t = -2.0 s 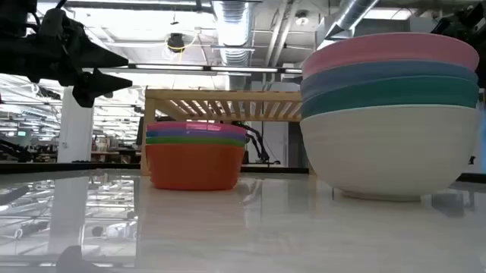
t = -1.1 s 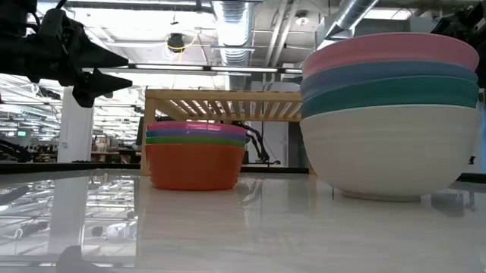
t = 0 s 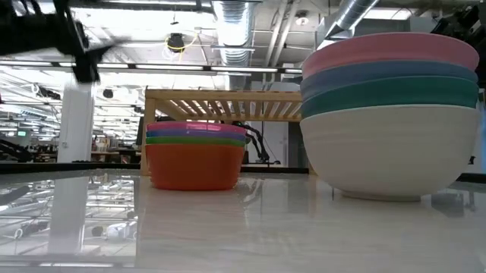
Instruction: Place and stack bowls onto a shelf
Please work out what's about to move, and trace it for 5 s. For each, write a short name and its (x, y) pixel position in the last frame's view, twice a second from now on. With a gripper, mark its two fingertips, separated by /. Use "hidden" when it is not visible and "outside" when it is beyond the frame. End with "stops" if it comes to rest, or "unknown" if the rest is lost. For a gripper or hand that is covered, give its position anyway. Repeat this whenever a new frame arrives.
robot's left gripper: (131, 26)/outside outside (148, 61)/(170, 43) (178, 112)/(194, 98) (167, 146)/(188, 131) (154, 124)/(170, 113) (156, 133)/(170, 125) (158, 135)/(167, 130) (157, 138)/(160, 136) (167, 123)/(167, 123) (171, 110)/(174, 107)

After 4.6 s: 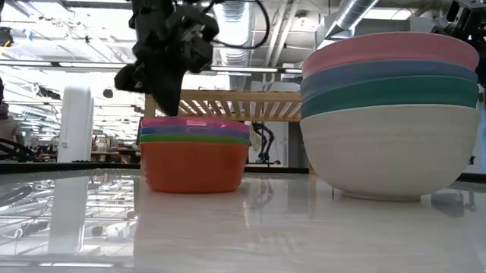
small translucent pink bowl: (195, 142) (195, 142) (195, 142) (195, 142) (195, 142) (192, 99) (218, 52) (212, 63) (217, 61) (225, 55) (231, 51)
small translucent blue bowl: (195, 151) (195, 151) (195, 151) (195, 151) (195, 151) (191, 108) (219, 62) (213, 79) (219, 77) (228, 70) (234, 66)
small translucent green bowl: (194, 159) (194, 159) (194, 159) (194, 159) (194, 159) (191, 116) (221, 72) (217, 145) (216, 160) stops
small translucent orange bowl: (194, 167) (194, 167) (194, 167) (194, 167) (194, 167) (191, 124) (222, 81) (217, 153) (216, 167) stops
robot's left gripper: (173, 113)/(173, 113) (173, 112)/(178, 107) (169, 129)/(178, 119) (165, 148)/(174, 140) (172, 142)/(173, 142) (177, 106)/(177, 106) (191, 88)/(191, 88) (195, 88)/(195, 88) (216, 76)/(216, 76) (209, 76)/(209, 76) (207, 78)/(207, 78)
robot's right gripper: (390, 70)/(384, 94) (390, 70)/(384, 94) (390, 70)/(384, 94) (389, 70)/(384, 95) (389, 70)/(384, 95) (389, 70)/(384, 95) (389, 70)/(385, 95) (386, 81)/(384, 106) (381, 78)/(380, 103) (369, 72)/(369, 97) (328, 61)/(328, 82)

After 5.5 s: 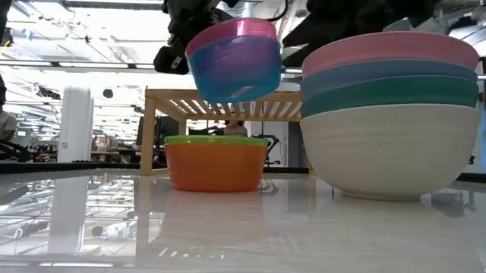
small translucent pink bowl: (232, 50) (234, 38) (240, 32) (252, 24) (228, 41) (203, 57) (184, 72) (183, 78) stops
small translucent blue bowl: (235, 69) (234, 74) (239, 74) (223, 134) stops
robot's left gripper: (212, 78)/(212, 78) (222, 71)/(222, 71) (225, 70)/(225, 70) (239, 56)/(239, 55) (198, 47)/(198, 47) (170, 60)/(170, 60) (165, 81)/(165, 81) (162, 85)/(162, 85) (158, 86)/(160, 86) (156, 55)/(170, 48) outside
robot's right gripper: (283, 51)/(283, 72) (276, 74)/(275, 96) (274, 77)/(274, 98) (274, 81)/(275, 101) (290, 63)/(290, 83) (292, 57)/(292, 78) (292, 57)/(292, 78) (295, 62)/(295, 82) stops

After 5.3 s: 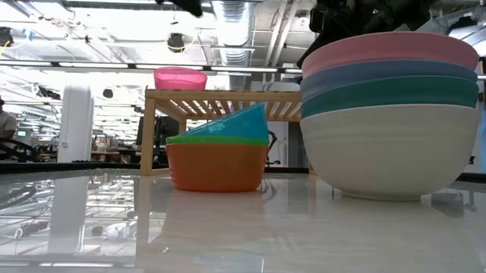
small translucent blue bowl: (223, 134) (223, 134) (223, 134) (223, 134) (221, 95) (208, 18) (191, 29) (177, 57) (180, 60) (184, 65) (182, 70)
robot's left gripper: (205, 22)/(205, 9) (224, 90)/(224, 80) (216, 122)/(216, 117) (215, 137)/(216, 135) (213, 106)/(213, 106) (193, 4)/(193, 4) (167, 31)/(167, 31) (160, 62)/(160, 62) (167, 64)/(167, 64) (165, 69)/(165, 69) (167, 70)/(167, 70)

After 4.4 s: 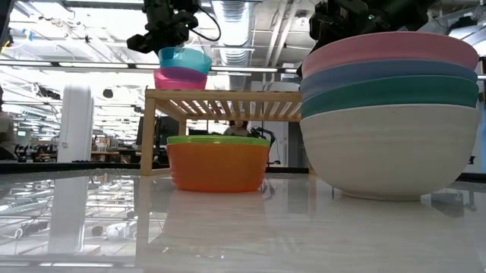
small translucent blue bowl: (185, 64) (183, 69) (181, 73) (181, 76) (181, 77) (181, 77) (181, 77) (181, 77) hidden hidden hidden
robot's left gripper: (168, 69)/(168, 69) (166, 70)/(166, 70) (168, 70)/(169, 70) (166, 71)/(175, 67) outside (202, 37)/(212, 27) (159, 117)/(178, 105) (207, 134)/(222, 125) (208, 134)/(219, 129) (202, 145)/(212, 141) (203, 154)/(208, 153)
robot's right gripper: (298, 80)/(301, 97) (298, 80)/(301, 97) (298, 80)/(301, 97) (298, 80)/(301, 97) (300, 81)/(302, 98) (308, 89)/(310, 105) (315, 94)/(316, 109) (316, 94)/(316, 109) (316, 94)/(316, 110) (313, 100)/(315, 114) (314, 101)/(316, 115)

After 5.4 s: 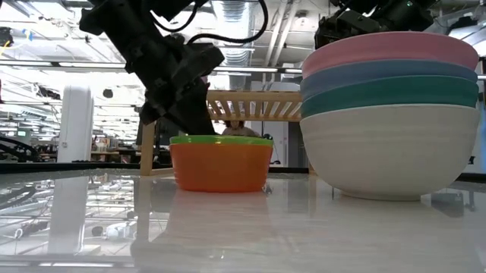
small translucent green bowl: (221, 160) (221, 160) (222, 160) (231, 121) (228, 140) (233, 160) (233, 160) (233, 160) (233, 160) (238, 148) (250, 89)
small translucent orange bowl: (221, 167) (221, 167) (222, 167) (228, 128) (222, 143) (233, 166) (233, 166) (233, 166) (233, 166) (239, 154) (251, 96)
robot's left gripper: (212, 144)/(214, 144) (204, 149)/(212, 147) (208, 149)/(208, 149) (212, 80)/(212, 80) (216, 74)/(216, 74) (211, 90)/(218, 81) (207, 146)/(219, 145) (214, 151)/(220, 151) (216, 152)/(222, 151) (219, 150)/(219, 150) (228, 96)/(228, 96)

